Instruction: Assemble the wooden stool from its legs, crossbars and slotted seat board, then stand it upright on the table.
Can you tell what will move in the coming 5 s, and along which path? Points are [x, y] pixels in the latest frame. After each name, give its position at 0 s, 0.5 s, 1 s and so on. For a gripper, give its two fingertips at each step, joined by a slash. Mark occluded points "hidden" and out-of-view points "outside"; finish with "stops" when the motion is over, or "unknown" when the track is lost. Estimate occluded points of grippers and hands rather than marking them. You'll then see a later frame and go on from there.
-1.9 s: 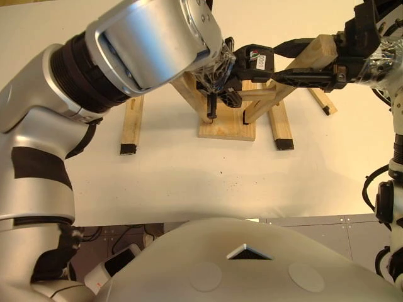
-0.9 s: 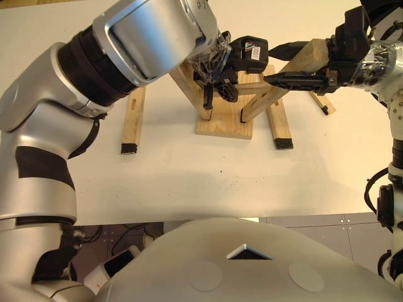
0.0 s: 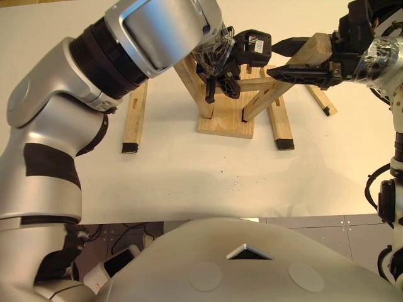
wooden leg with black tip: [191, 79] [191, 77] [191, 77] [192, 77] [191, 77] [189, 80] [185, 85] [182, 88] stops
short wooden crossbar: [240, 86] [238, 84] [239, 83] [240, 83] [239, 84] [237, 85] [234, 89] [232, 93] [231, 96] stops
left gripper: [237, 98]/[238, 84] [236, 96]/[237, 82] [237, 96]/[237, 82] [238, 95]/[238, 81] [236, 96]/[237, 82] [231, 98]/[232, 84] [227, 102]/[229, 87] [230, 105]/[231, 91] [232, 109]/[233, 93] [233, 109]/[233, 91] [231, 102]/[232, 84]
right gripper: [266, 72]/[270, 48] [266, 67]/[269, 44] [266, 67]/[269, 44] [267, 71]/[271, 47] [266, 72]/[269, 48] [264, 72]/[267, 48] [262, 74]/[265, 49] [260, 78]/[263, 52] stops

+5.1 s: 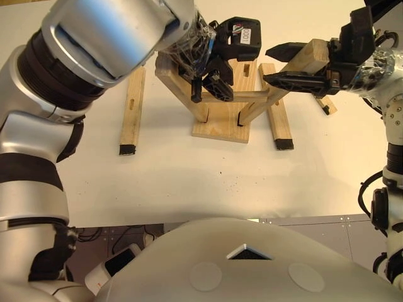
slotted wooden seat board: [224, 101] [225, 101] [226, 100] [229, 99] [226, 98] [212, 89] [209, 87] [206, 90] [203, 100] [200, 110] [199, 106]
wooden leg with black tip: [180, 90] [182, 90] [184, 88] [189, 84] [186, 82] [159, 68] [154, 62] [151, 44] [153, 36] [169, 33] [218, 23]
wooden leg with black tip: [283, 84] [284, 84] [285, 84] [286, 85] [280, 85] [252, 81] [240, 81] [194, 87] [158, 93] [136, 86] [145, 34]
short wooden crossbar: [232, 97] [233, 97] [235, 95] [236, 92] [232, 92] [205, 84] [197, 82] [173, 71] [159, 71] [159, 70] [182, 34]
left gripper: [231, 100]/[232, 82] [238, 103]/[238, 86] [242, 101]/[241, 86] [243, 98]/[243, 85] [240, 94]/[239, 80] [218, 71]/[215, 54] outside [139, 43]/[129, 41] [150, 88]/[141, 86] [165, 142]/[158, 138] [164, 104]/[157, 101]
right gripper: [263, 77]/[266, 53] [264, 77]/[269, 52] [266, 77]/[270, 52] [268, 78]/[272, 53] [262, 83]/[270, 56] [249, 94]/[259, 63] [248, 91]/[255, 75] [202, 92]/[204, 76] [204, 88]/[206, 76] [230, 87]/[234, 81] [241, 100]/[245, 94]

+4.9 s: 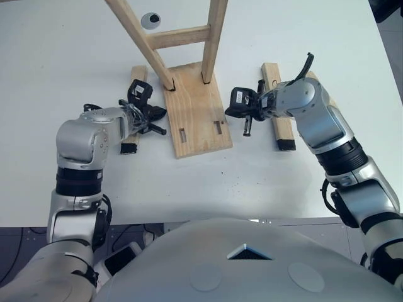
slotted wooden seat board: [196, 108] [210, 96] stops
wooden leg with black tip: [215, 25] [229, 14] stops
wooden leg with black tip: [141, 36] [161, 26] stops
short wooden crossbar: [179, 37] [195, 21] stops
short wooden crossbar with black tip: [322, 93] [322, 93] [318, 89] [314, 86] hidden hidden [242, 1] [179, 5] [128, 57] [108, 82] [111, 84]
left gripper: [167, 112]/[161, 109] [150, 72]/[142, 69] [164, 66]/[155, 65] [177, 60]/[167, 60] [211, 0]/[195, 0] [214, 0]/[192, 0] [214, 0]/[198, 0] [151, 0]/[139, 0] [116, 45]/[104, 46] [102, 68]/[91, 69] [108, 72]/[96, 73]
right gripper: [225, 113]/[228, 108] [305, 47]/[315, 38] [311, 73]/[321, 65] [317, 99]/[326, 92] [271, 0]/[281, 0] [241, 0]/[253, 0] [235, 3]/[251, 0] [236, 49]/[253, 17] [261, 48]/[270, 37] [271, 49]/[276, 46] [272, 52]/[277, 48]

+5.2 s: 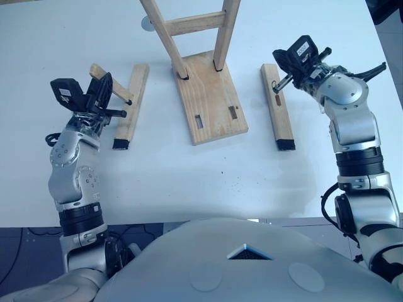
wooden leg with black tip: [131, 106] [132, 104] [130, 103] [129, 103] [117, 83] [106, 11] [210, 14] [237, 8] [256, 25] [272, 49] [269, 57]
short wooden crossbar with black tip: [112, 84] [119, 79] [113, 77] [112, 77] [109, 76] hidden hidden hidden hidden [230, 49] [221, 66]
left gripper: [110, 73]/[98, 75] [124, 74]/[112, 73] [132, 99]/[113, 93] [136, 120]/[115, 115] [123, 95]/[105, 93] [121, 0]/[101, 0] [230, 1]/[208, 0] [251, 5]/[226, 0] [239, 22]/[216, 9] [218, 41]/[200, 21] [207, 54]/[186, 35]
right gripper: [273, 53]/[278, 50] [271, 57]/[276, 54] [268, 59]/[274, 55] [270, 57]/[276, 54] [284, 39]/[292, 37] [309, 0]/[321, 0] outside outside outside [278, 19]/[278, 8] [264, 38]/[262, 17]

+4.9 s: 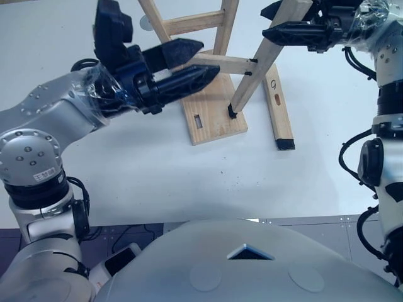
slotted wooden seat board: [209, 96] [211, 84] [204, 76] stops
wooden leg with black tip: [160, 27] [173, 14] [169, 10] stops
short wooden crossbar: [193, 23] [204, 7] [198, 1] stops
wooden leg with black tip: [268, 55] [273, 62] [251, 49] [251, 62] stops
wooden leg marked 9: [278, 106] [278, 106] [278, 106] [278, 106] [285, 106] [311, 72] hidden [276, 8] [257, 13] [203, 4] [148, 18]
short wooden crossbar with black tip: [219, 64] [227, 74] [203, 59] [204, 71] stops
left gripper: [220, 68]/[203, 44] [157, 0]/[117, 0] [135, 0]/[107, 0] [76, 0]/[54, 0] [77, 0]/[59, 0] [71, 0]/[52, 0] outside outside outside outside [88, 0]/[69, 0]
right gripper: [262, 33]/[261, 13] [271, 62]/[268, 36] [237, 58]/[242, 36] [288, 87]/[303, 62] [281, 117]/[299, 106] [303, 90]/[322, 84] outside [263, 3]/[271, 0] [242, 16]/[249, 0] [238, 32]/[250, 3] [252, 49]/[256, 19]

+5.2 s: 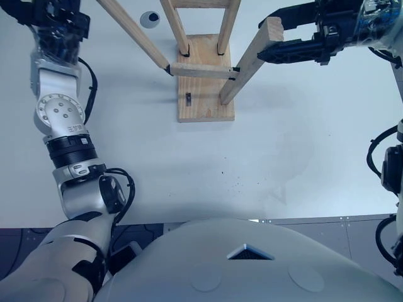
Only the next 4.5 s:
slotted wooden seat board: [205, 78] [206, 78] [208, 78] [210, 77] [210, 78] [207, 70] [211, 47] [217, 56] [218, 53] [219, 53]
wooden leg with black tip: [231, 9] [232, 9] [236, 10] [241, 11] [241, 11] [236, 6] [232, 2] [238, 6] stops
wooden leg with black tip: [171, 11] [171, 12] [177, 11] [182, 10] [182, 11] [179, 6] [191, 2] [193, 7] stops
short wooden crossbar: [200, 3] [201, 3] [206, 3] [212, 3] [212, 4] [207, 0] hidden hidden hidden hidden
wooden leg with black tip: [251, 62] [251, 62] [252, 63] [253, 64] [253, 65] [249, 55] [253, 30] [261, 32] [266, 26] [268, 26]
wooden leg marked 9: [126, 24] [142, 48] [152, 53] [162, 57] [163, 55] [162, 50] [166, 27] [177, 32] [183, 30] [188, 29]
short wooden crossbar with black tip: [204, 71] [205, 70] [206, 69] [207, 67] [207, 66] [205, 58] [207, 31] [219, 37] [223, 36] [225, 38]
left gripper: [88, 0]/[69, 0] [132, 9]/[122, 0] [150, 32]/[143, 14] [167, 54]/[164, 28] [168, 50]/[166, 26] [167, 44]/[162, 20] [172, 14]/[165, 0] [186, 17]/[177, 0] [192, 12]/[182, 0] [196, 9]/[188, 0]
right gripper: [257, 56]/[258, 25] [256, 53]/[261, 23] [257, 56]/[263, 25] [257, 59]/[264, 26] [256, 60]/[263, 27] [254, 53]/[259, 21] [256, 28]/[263, 0] [236, 18]/[249, 0] outside [208, 26]/[215, 16]

